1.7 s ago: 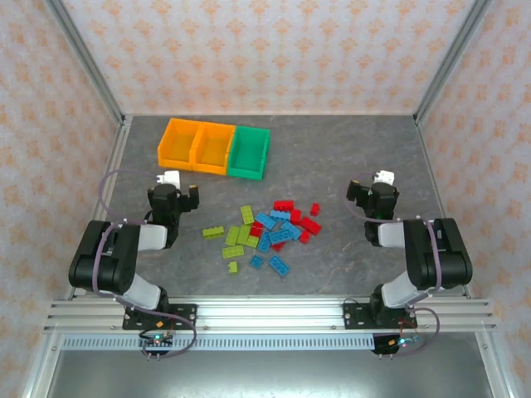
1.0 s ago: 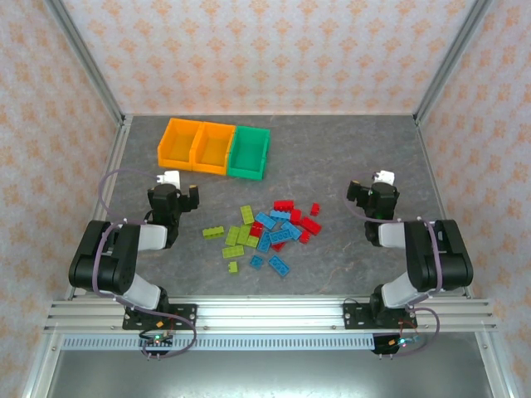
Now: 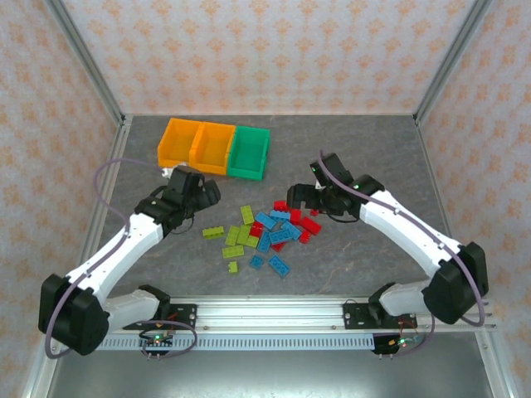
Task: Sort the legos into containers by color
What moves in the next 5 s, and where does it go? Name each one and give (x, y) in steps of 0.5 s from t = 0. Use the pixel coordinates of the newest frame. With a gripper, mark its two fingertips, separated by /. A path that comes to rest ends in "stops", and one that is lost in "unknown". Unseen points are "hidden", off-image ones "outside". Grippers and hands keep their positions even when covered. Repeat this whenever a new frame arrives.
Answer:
long lime green brick: (213, 232) hidden hidden hidden hidden hidden hidden hidden (184, 141) stops
small red brick: (314, 209) (314, 209) (314, 209) (314, 209) (314, 209) (314, 209) (314, 209) hidden hidden (253, 160) (255, 158)
robot's left gripper: (185, 200)/(211, 189) (196, 234)/(224, 225) (203, 237)/(223, 232) (192, 187)/(209, 180) (176, 140)/(189, 131) (168, 133)/(187, 119) (196, 150)/(225, 154) (195, 187)/(224, 201) (177, 185)/(209, 198) (174, 185)/(206, 197) (217, 195)/(246, 197)
robot's right gripper: (293, 200)/(322, 204) (289, 204)/(318, 208) (289, 204)/(318, 209) (289, 202)/(318, 207) (294, 196)/(324, 203) (303, 197)/(332, 205) (310, 204)/(331, 210) (312, 200)/(317, 201) (255, 148)/(260, 148) (245, 147)/(256, 146) (302, 159)/(321, 161)

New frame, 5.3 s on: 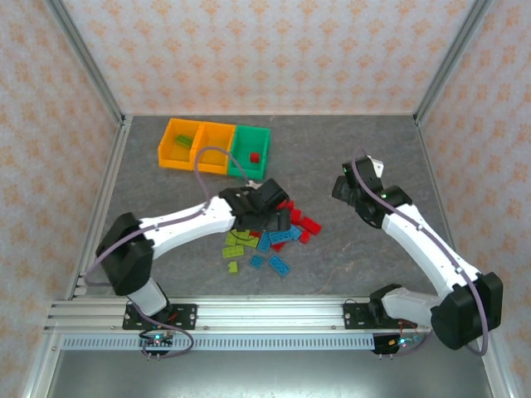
long blue brick: (280, 236) (282, 238) (285, 242) (290, 254) (295, 266) (295, 262) hidden (215, 142) (220, 145) stops
robot's left gripper: (252, 222)/(282, 221) (266, 233)/(292, 228) (275, 232)/(292, 231) (273, 225)/(296, 228) (292, 251)/(313, 266) (298, 255)/(305, 261) (253, 159)/(262, 160) (211, 135)/(220, 133) (207, 142)/(222, 139) (209, 172)/(234, 185) (212, 196)/(234, 222)
robot's right gripper: (343, 186)/(367, 194) (344, 186)/(369, 195) (342, 187)/(367, 196) (341, 187)/(365, 197) (341, 189)/(366, 199) (343, 191)/(368, 201) (310, 192)/(333, 198) (308, 195)/(331, 201) (311, 199)/(335, 207) (278, 203)/(305, 207) (275, 204)/(290, 205)

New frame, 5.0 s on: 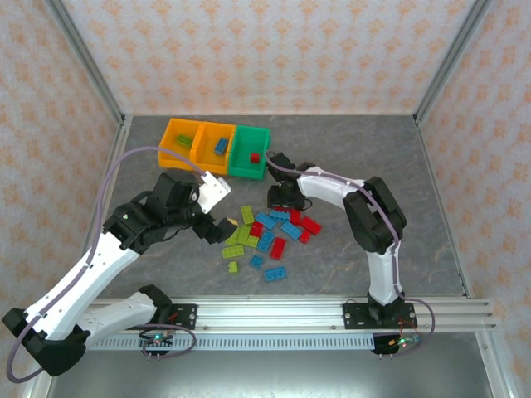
long red brick: (284, 206) hidden (251, 150) stops
long lime green brick: (247, 215) (247, 215) (247, 215) (247, 215) (247, 215) (247, 214) (245, 214) (232, 197) (199, 157) (186, 134) hidden
robot's left gripper: (212, 195)/(234, 222) (199, 193)/(224, 219) (194, 189)/(220, 213) (204, 191)/(231, 194) (236, 207)/(255, 201) (242, 214)/(252, 210) (241, 214)/(251, 211) (219, 180)/(227, 176) (177, 126)/(184, 122) (172, 132)/(184, 125) (185, 160)/(208, 164)
robot's right gripper: (275, 204)/(291, 205) (264, 159)/(279, 159) (240, 139)/(261, 135) (260, 146)/(285, 142) (288, 188)/(316, 185) (291, 189)/(319, 187) (291, 188)/(319, 186) (283, 187)/(310, 187) (282, 184)/(308, 185) (284, 185)/(310, 187) (277, 216)/(296, 205)

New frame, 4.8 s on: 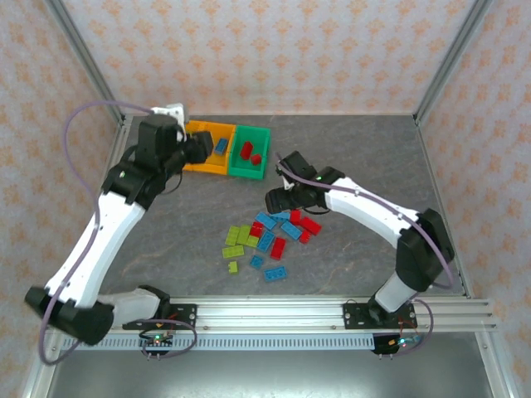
long blue brick: (221, 146) (221, 146) (221, 146) (221, 146) (221, 148) (220, 153) (220, 157) stops
long blue brick: (280, 216) hidden hidden (227, 130) (226, 133) (224, 137) (222, 141) stops
long lime green brick: (232, 235) (232, 235) (232, 235) (232, 235) (232, 235) (232, 235) (232, 235) (228, 233) (222, 233) (219, 232) hidden
robot's left gripper: (188, 138)/(206, 136) (189, 184)/(216, 201) (194, 189)/(219, 211) (188, 187)/(215, 210) (189, 187)/(216, 208) (181, 185)/(210, 189) (216, 225)/(235, 224) (220, 231)/(233, 231) (209, 227)/(228, 226) (213, 230)/(224, 230) (208, 198)/(216, 197)
robot's right gripper: (273, 204)/(296, 199) (275, 217)/(285, 208) (277, 212)/(281, 209) (236, 141)/(241, 140) (210, 132)/(219, 130) (226, 139)/(239, 136) (274, 188)/(294, 183) (273, 191)/(293, 187) stops

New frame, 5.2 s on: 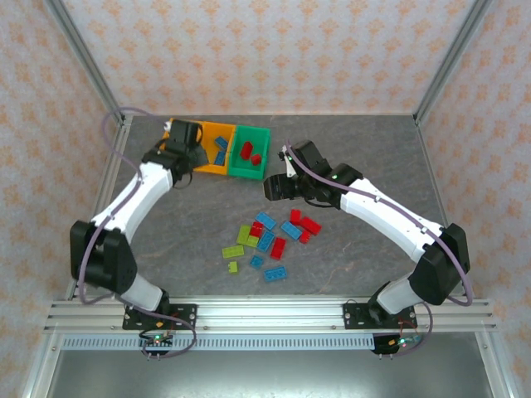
medium red brick: (295, 216) (295, 216) (295, 216) (295, 216) (287, 196) hidden hidden (256, 148) stops
robot's left gripper: (190, 157)/(197, 155) (168, 126)/(180, 122) (180, 134)/(194, 130) (206, 183)/(226, 197) (202, 193)/(224, 212) (195, 190)/(220, 209) (193, 191)/(220, 207) (207, 234)/(232, 233) (225, 266)/(238, 266) (228, 253)/(235, 253) (185, 168)/(191, 165)
robot's right gripper: (269, 189)/(288, 185) (274, 187)/(294, 185) (286, 196)/(311, 193) (287, 213)/(303, 212) (285, 190)/(291, 190) (250, 128)/(256, 128) (247, 136)/(259, 136) (283, 163)/(301, 164) (286, 185)/(304, 187) (274, 196)/(292, 196) (260, 189)/(278, 188)

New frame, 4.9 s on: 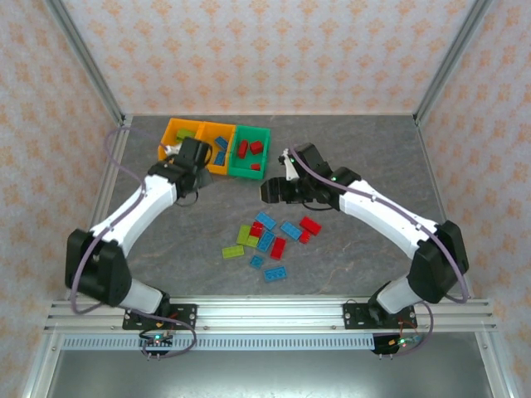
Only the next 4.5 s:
long red brick: (310, 226) (310, 226) (310, 226) (310, 226) (309, 226) (308, 227) (308, 227) hidden hidden (254, 160)
robot's left gripper: (193, 180)/(199, 177) (168, 138)/(178, 133) (192, 143)/(207, 140) (224, 194)/(247, 212) (208, 193)/(234, 216) (203, 190)/(230, 213) (205, 191)/(232, 214) (205, 192)/(232, 214) (195, 187)/(224, 209) (189, 185)/(219, 205)
robot's right gripper: (264, 194)/(282, 193) (267, 193)/(285, 192) (303, 204)/(326, 209) (302, 211)/(327, 225) (299, 214)/(319, 226) (296, 212)/(320, 225) (296, 222)/(317, 234) (301, 220)/(316, 229) (251, 155)/(267, 155) (234, 143)/(257, 139)

